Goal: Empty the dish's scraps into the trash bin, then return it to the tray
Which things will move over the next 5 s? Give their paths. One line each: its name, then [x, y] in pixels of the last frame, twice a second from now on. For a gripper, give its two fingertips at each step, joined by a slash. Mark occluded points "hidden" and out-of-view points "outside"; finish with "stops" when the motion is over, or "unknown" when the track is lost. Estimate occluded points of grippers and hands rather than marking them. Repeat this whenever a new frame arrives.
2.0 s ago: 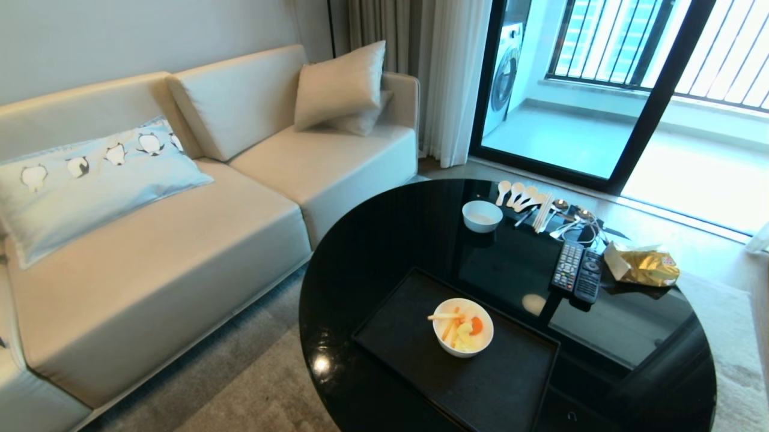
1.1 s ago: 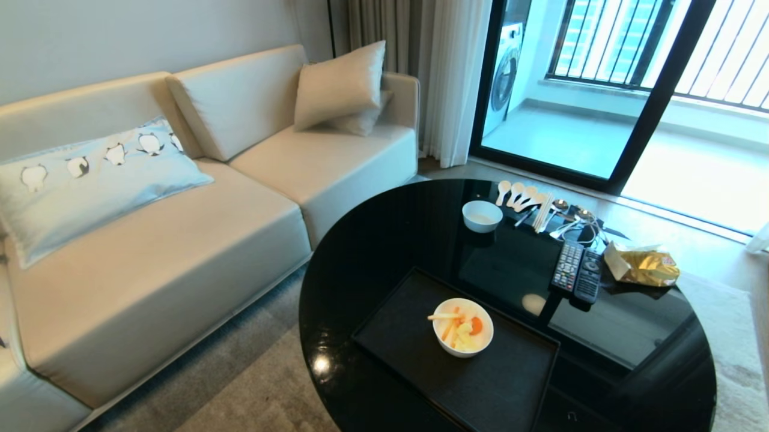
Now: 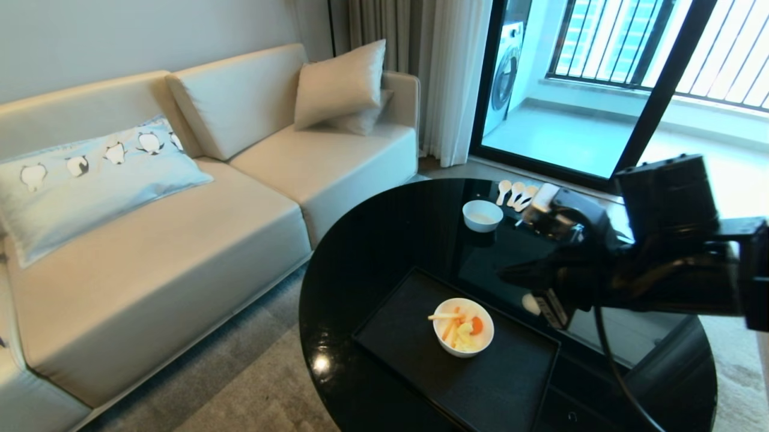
white bowl: [463, 328] [463, 328] [463, 328] [463, 328] [463, 328] [463, 328] [463, 329] [479, 337] [490, 341] [489, 341] [494, 346]
orange and yellow food scraps: [461, 329] [461, 329] [461, 329] [461, 329] [461, 329] [461, 329] [462, 331] [479, 339] [489, 344] [488, 345] [493, 349]
robot's right gripper: [499, 274]/[500, 273] [493, 301]/[496, 299] [490, 322]/[520, 308] [486, 332]/[526, 315] [482, 339]/[525, 321] [474, 339]/[519, 323] [480, 341]/[527, 328] [501, 344]/[551, 335] [511, 355]/[566, 352] [502, 359]/[553, 355] [517, 361]/[530, 360]

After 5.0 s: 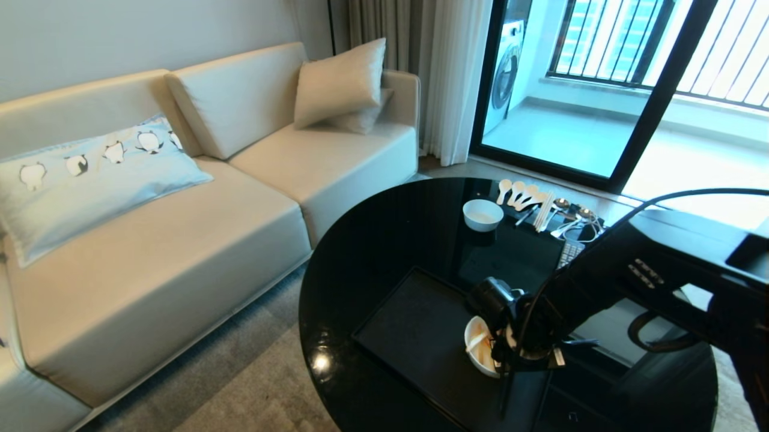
white bowl: [494, 346] [494, 347] [497, 349] [527, 354] [573, 368] [619, 394] [647, 415] [658, 425] [664, 428] stops
orange and yellow food scraps: [493, 349] [494, 350] [496, 354] [526, 359] [572, 373] [616, 399] [641, 419] [650, 427] [655, 429] stops
robot's right gripper: [517, 361]/[530, 360] [517, 363]/[523, 362] [519, 354]/[524, 354] [558, 350]/[560, 350] [611, 366]/[614, 366] [669, 405]/[672, 406] outside outside outside stops

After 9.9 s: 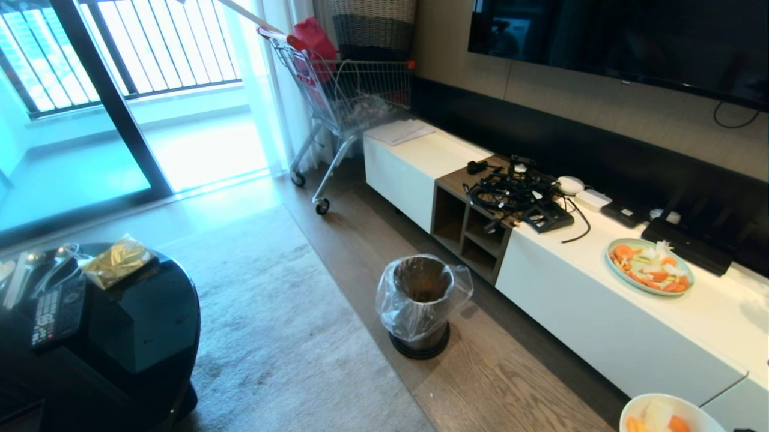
white bowl: [673, 430] [672, 430] [671, 431] [671, 431] [670, 430] [664, 415] [656, 396] [648, 376] [644, 360] [641, 345] [637, 328]
orange and yellow food scraps: [658, 430] [659, 430] [659, 431] [658, 431] [656, 429] [651, 415] [645, 396] [638, 377] [634, 361] [630, 346] [627, 328]
robot's right gripper: outside outside outside outside outside outside outside [685, 395]/[688, 396] [678, 378]/[681, 379] [671, 350]/[673, 352] [670, 345]/[672, 346]

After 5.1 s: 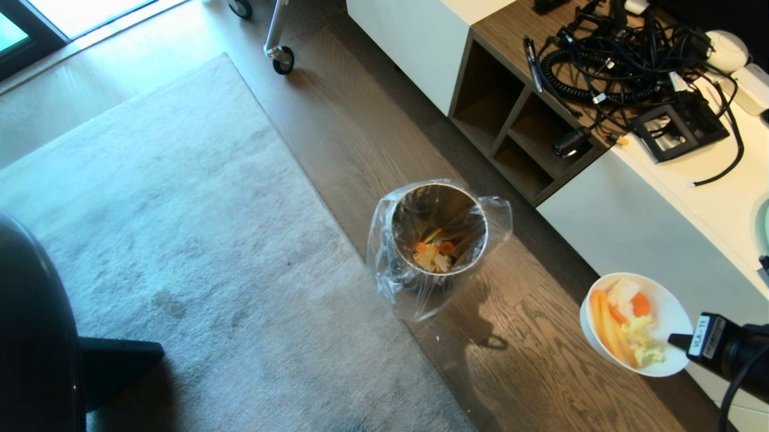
white bowl: [637, 324] [586, 282] [520, 222] [501, 189] [482, 157] [475, 143] [473, 143] [463, 136] [457, 104] [462, 76] [458, 50]
orange and yellow food scraps: [626, 323] [576, 283] [514, 224] [498, 191] [482, 157] [471, 152] [464, 184] [450, 184] [448, 148] [448, 123] [442, 101]
robot's right gripper: [668, 341]/[671, 342] [617, 290]/[619, 290] [553, 220]/[555, 220] [524, 163]/[526, 162] [510, 130]/[512, 128] [504, 117]/[506, 115] [505, 118]/[507, 116] [491, 116]/[493, 114] [486, 74]/[489, 72] [492, 40]/[495, 37] [494, 13]/[498, 10]

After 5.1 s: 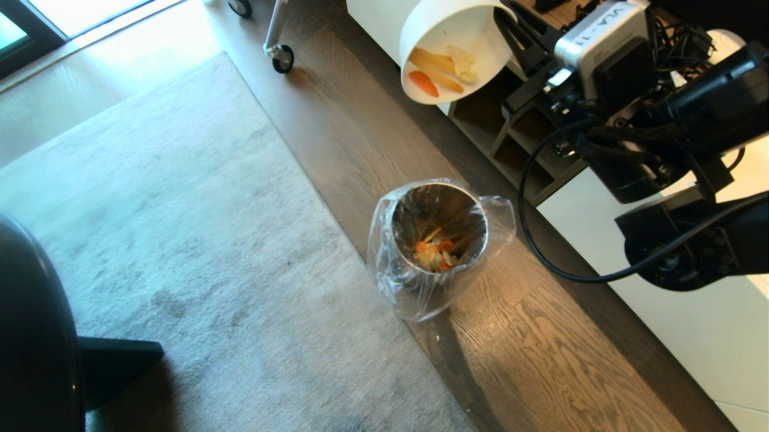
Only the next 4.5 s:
white bowl: [458, 47] [453, 33] [461, 11] [466, 2] [463, 0] [463, 0] [490, 43] [541, 130] [594, 223] [647, 316]
orange and yellow food scraps: [441, 98] [438, 84] [444, 58] [453, 79] [447, 228] [437, 248] stops
robot's right gripper: [495, 10]/[499, 7] outside outside outside outside outside outside [563, 111]/[565, 109] [601, 189]/[603, 188] [676, 317]/[679, 317]

